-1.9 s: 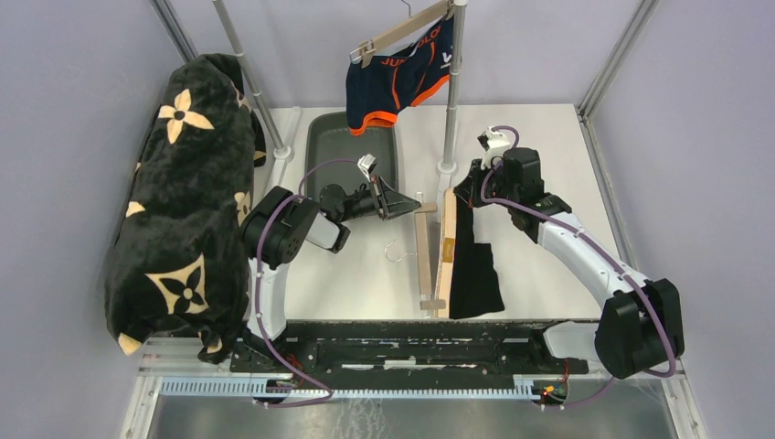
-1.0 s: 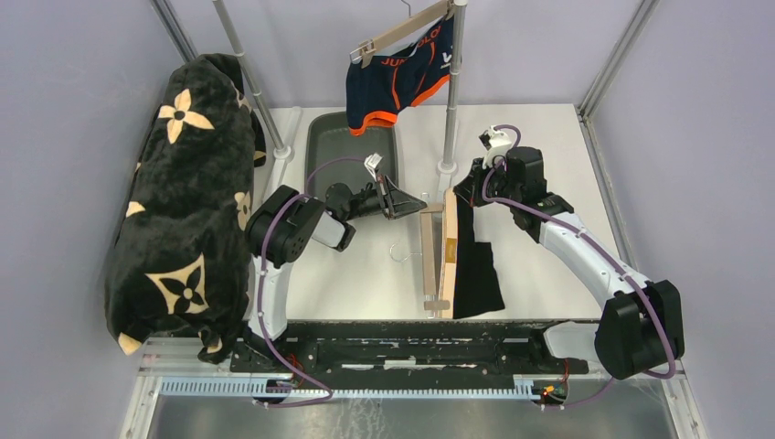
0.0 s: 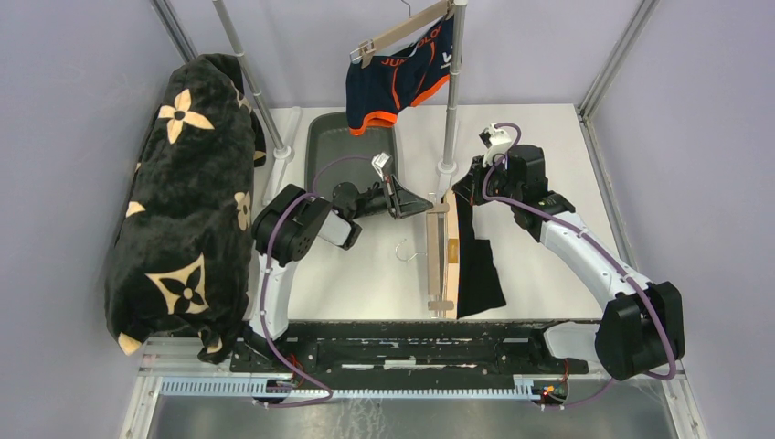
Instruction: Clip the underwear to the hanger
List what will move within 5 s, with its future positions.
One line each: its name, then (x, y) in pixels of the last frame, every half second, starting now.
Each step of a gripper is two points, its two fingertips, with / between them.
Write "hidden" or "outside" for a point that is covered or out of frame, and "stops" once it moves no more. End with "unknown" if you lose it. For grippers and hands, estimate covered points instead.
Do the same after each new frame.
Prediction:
wooden clip hanger: (431, 256) (433, 257) (434, 258) (442, 256) (453, 253) (455, 253) (457, 251) (459, 245) (458, 241) (458, 234) (458, 224)
black underwear with beige waistband: (470, 261) (471, 261) (472, 261) (476, 257) (482, 250) (485, 250) (487, 250) (487, 244) (486, 239) (483, 232) (482, 223)
robot's left gripper: (433, 206)/(433, 206) (435, 206)/(435, 206) (437, 206)/(437, 206) (439, 208)/(439, 206) (442, 211)/(441, 209) (444, 210)/(444, 209) (445, 204)/(445, 203) (447, 198)/(447, 196) (445, 196)/(445, 194) (445, 195)/(445, 190) (417, 183)/(416, 175)
robot's right gripper: (455, 186)/(455, 186) (455, 186)/(455, 186) (455, 186)/(455, 186) (456, 185)/(456, 185) (457, 184)/(457, 184) (453, 180)/(467, 177) (451, 214)/(470, 209) (444, 242)/(463, 235) (447, 236)/(461, 231) (453, 231)/(462, 228) (456, 219)/(466, 217)

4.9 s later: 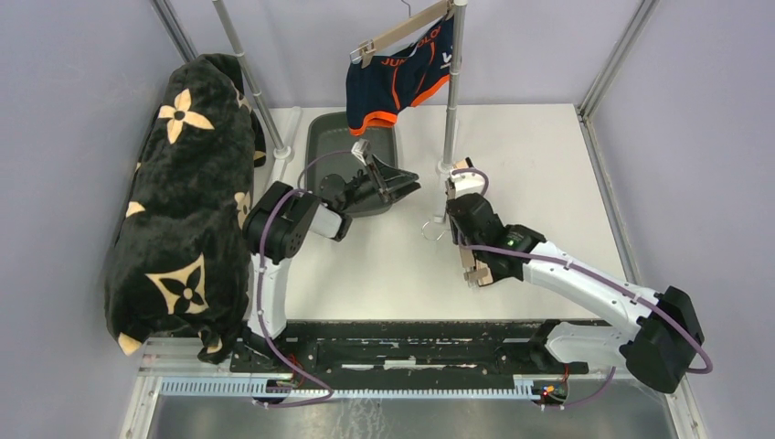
wooden clip hanger: (458, 227) (460, 196) (455, 195) (451, 196) (450, 196) (448, 195) (430, 192) (380, 185) (335, 173) (337, 116) (339, 62)
black underwear with beige waistband: (482, 226) (478, 200) (475, 202) (472, 203) (470, 204) (469, 203) (451, 200) (404, 194) (360, 185) (358, 130) (358, 76)
robot's left gripper: (421, 183)/(419, 176) (403, 204)/(404, 200) (423, 206)/(426, 205) (440, 213)/(444, 213) (448, 216)/(451, 216) (452, 220)/(452, 220) (442, 208)/(442, 208) (395, 225)/(395, 225) (338, 188)/(338, 188) (330, 103)/(330, 103) (337, 84)/(337, 84)
robot's right gripper: (455, 222)/(465, 219) (460, 185)/(470, 185) (454, 187)/(463, 188) (449, 187)/(458, 188) (447, 187)/(456, 188) (447, 185)/(456, 187) (458, 169)/(494, 175) (474, 165)/(512, 171) (468, 164)/(505, 169) (471, 153)/(508, 157) (470, 153)/(506, 156)

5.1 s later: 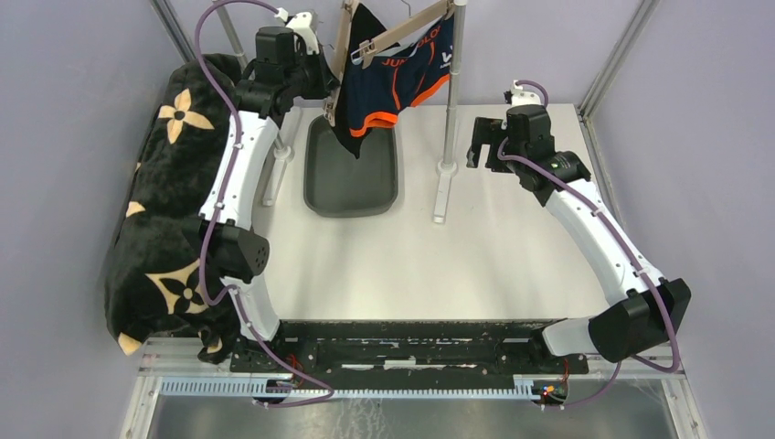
wooden clip hanger: (339, 61) (332, 42) (329, 29) (333, 25) (336, 24) (333, 34) (321, 51) (300, 70) (289, 76) (294, 71) (293, 68)
black underwear with beige waistband: (358, 75) (353, 51) (352, 35) (355, 31) (357, 28) (348, 50) (328, 91) (304, 117) (295, 103) (304, 110) (306, 112)
navy and orange underwear with hanger: (398, 70) (398, 70) (398, 70) (399, 68) (400, 69) (402, 67) (400, 78) (384, 88) stops
robot's left gripper: (337, 83)/(337, 83) (330, 50)/(330, 50) (332, 36)/(332, 36) (338, 36)/(338, 36) (340, 35)/(340, 35) (331, 33)/(351, 34) (292, 19)/(325, 19) (258, 66)/(299, 62) (263, 34)/(305, 31) (251, 27)/(294, 28) (262, 49)/(300, 56)
robot's right gripper: (470, 153)/(506, 156) (469, 155)/(505, 157) (469, 155)/(505, 157) (470, 155)/(506, 156) (470, 155)/(506, 157) (471, 155)/(507, 157) (474, 156)/(510, 157) (498, 151)/(536, 158) (492, 152)/(530, 158) (492, 152)/(530, 159) (499, 168)/(536, 176)

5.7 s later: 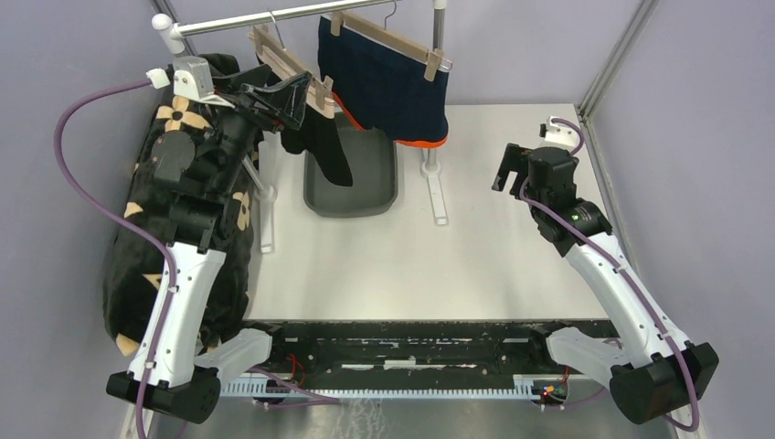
black underwear with beige waistband: (306, 112) (300, 97) (303, 105) (299, 100) (301, 103) (298, 101) stops

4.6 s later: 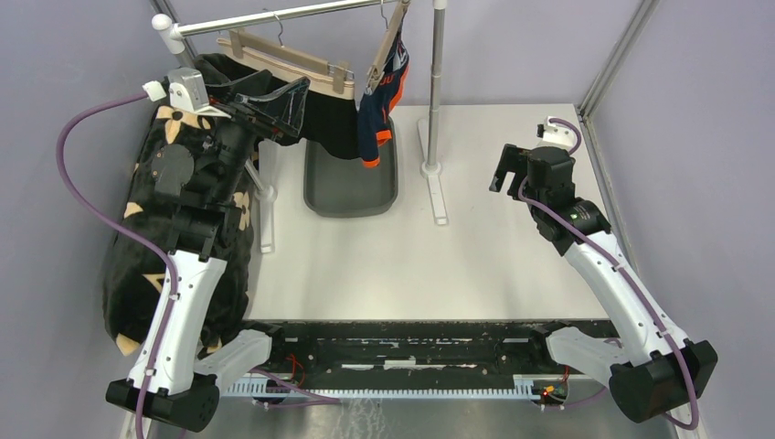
robot's left gripper: (270, 70)/(305, 76) (270, 70)/(304, 76) (268, 70)/(303, 77) (266, 73)/(300, 80) (290, 101)/(321, 105) (285, 104)/(316, 106) (288, 110)/(318, 112) (294, 140)/(321, 142) (293, 162)/(318, 166) (298, 167)/(321, 172) (300, 164)/(322, 171)
robot's right gripper: (498, 172)/(535, 179) (499, 172)/(536, 180) (499, 172)/(537, 180) (501, 171)/(538, 179) (498, 181)/(535, 188) (496, 181)/(533, 189) (495, 181)/(531, 188) (496, 180)/(532, 188) (497, 183)/(532, 191) (492, 187)/(526, 195) (498, 189)/(532, 197)

